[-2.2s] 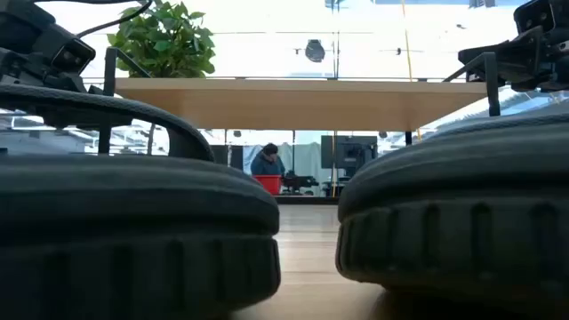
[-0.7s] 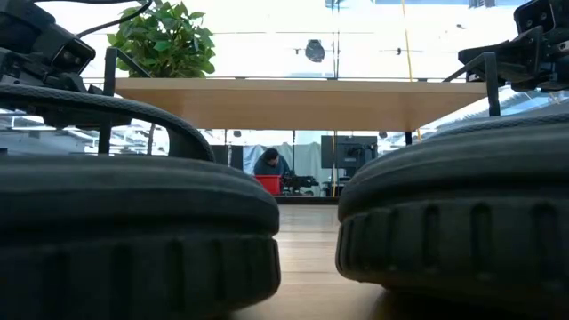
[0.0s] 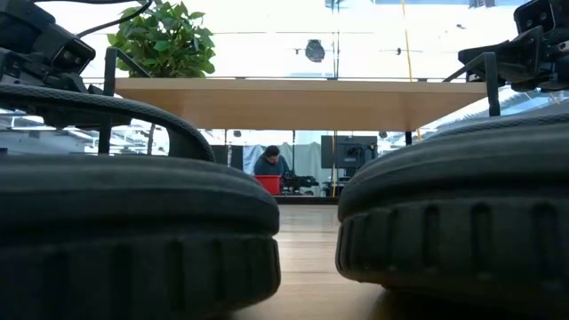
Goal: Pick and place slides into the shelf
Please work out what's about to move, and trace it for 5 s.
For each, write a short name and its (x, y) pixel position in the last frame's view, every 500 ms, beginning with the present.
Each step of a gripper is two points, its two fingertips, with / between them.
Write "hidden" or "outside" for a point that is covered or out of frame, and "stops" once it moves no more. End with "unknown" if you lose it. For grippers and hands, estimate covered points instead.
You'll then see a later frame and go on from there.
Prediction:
robot's right gripper: (462, 77)/(462, 77) (462, 77)/(462, 77) (462, 77)/(462, 77) (462, 77)/(462, 77) (456, 73)/(455, 74) (464, 59)/(462, 64) (502, 91)/(497, 101) (526, 129)/(524, 142) (562, 152)/(559, 165) outside outside

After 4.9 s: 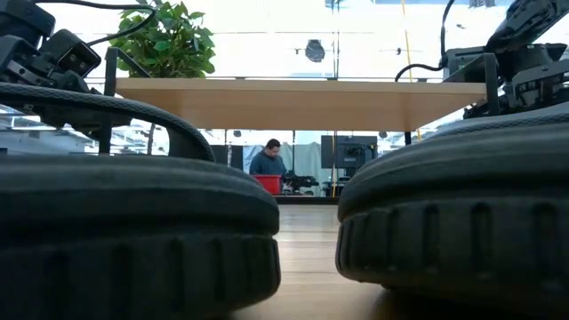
black slide sandal: hidden hidden (514, 107) (464, 60) (409, 32) (395, 31) (407, 47) (413, 58) (410, 62) stops
robot's right gripper: outside (560, 150)/(560, 151) (521, 91)/(521, 91) (479, 40)/(479, 40) (419, 11)/(419, 12) (412, 3)/(411, 3) (421, 34)/(421, 35) (420, 62)/(420, 63) (412, 66)/(398, 84) (402, 43)/(389, 54) outside

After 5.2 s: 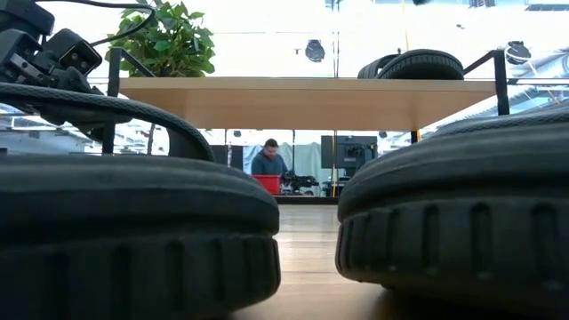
robot's left gripper: (130, 117)/(129, 116) (130, 116)/(130, 116) (131, 117)/(129, 115) (132, 118)/(131, 116) (142, 117)/(141, 115) (143, 110)/(141, 109) (134, 99)/(134, 98) (95, 124)/(96, 121) (65, 134)/(65, 131) (60, 157)/(60, 155) (44, 102)/(44, 101)
robot's right gripper: outside (426, 18)/(426, 18) (453, 28)/(453, 28) (487, 7)/(487, 7) outside outside outside outside outside outside outside

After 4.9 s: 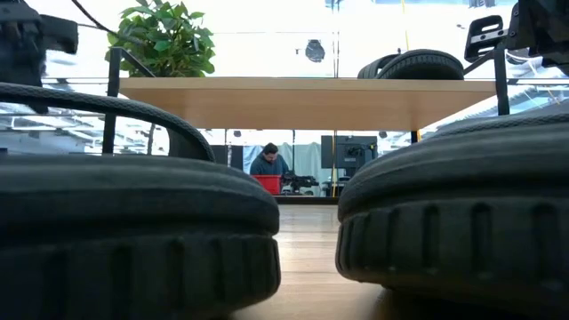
robot's left gripper: (46, 113)/(46, 113) (17, 92)/(17, 92) (39, 60)/(39, 60) outside (1, 105)/(1, 105) (26, 122)/(26, 118) (20, 154)/(20, 134) (18, 171)/(15, 151) (4, 175)/outside (18, 187)/(13, 163) outside

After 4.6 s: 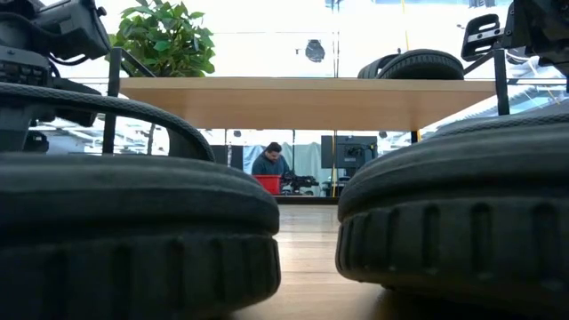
black slide sandal: hidden hidden (29, 73) (61, 11) hidden (260, 6) (266, 26) (273, 48) (278, 66) stops
robot's left gripper: (13, 190)/(7, 167) outside (23, 80)/(23, 80) outside outside outside (256, 19)/(256, 19) (260, 46)/(260, 46) (281, 77)/(278, 72) (283, 90)/(274, 74) (281, 81)/(267, 70)

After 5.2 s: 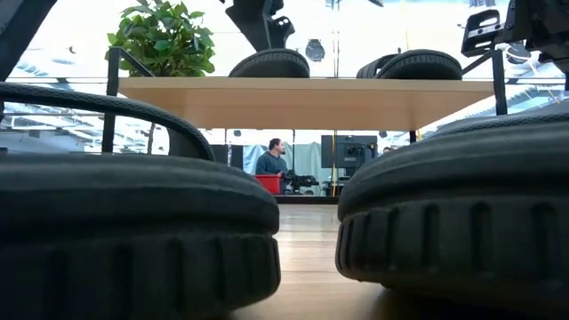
black slide sandal: (269, 66) (266, 65) (266, 65) (266, 65) (266, 65) (266, 65) (266, 65) (266, 64) (266, 60) (272, 50) (280, 57)
robot's left gripper: (284, 74)/(269, 64) (293, 42)/(281, 39) outside (285, 15)/(285, 15) (279, 22)/(280, 26) (273, 22)/(270, 31) (272, 54)/(270, 71) (275, 68)/(270, 82) (275, 72)/(275, 73) (280, 57)/(280, 57) (286, 67)/(286, 68)

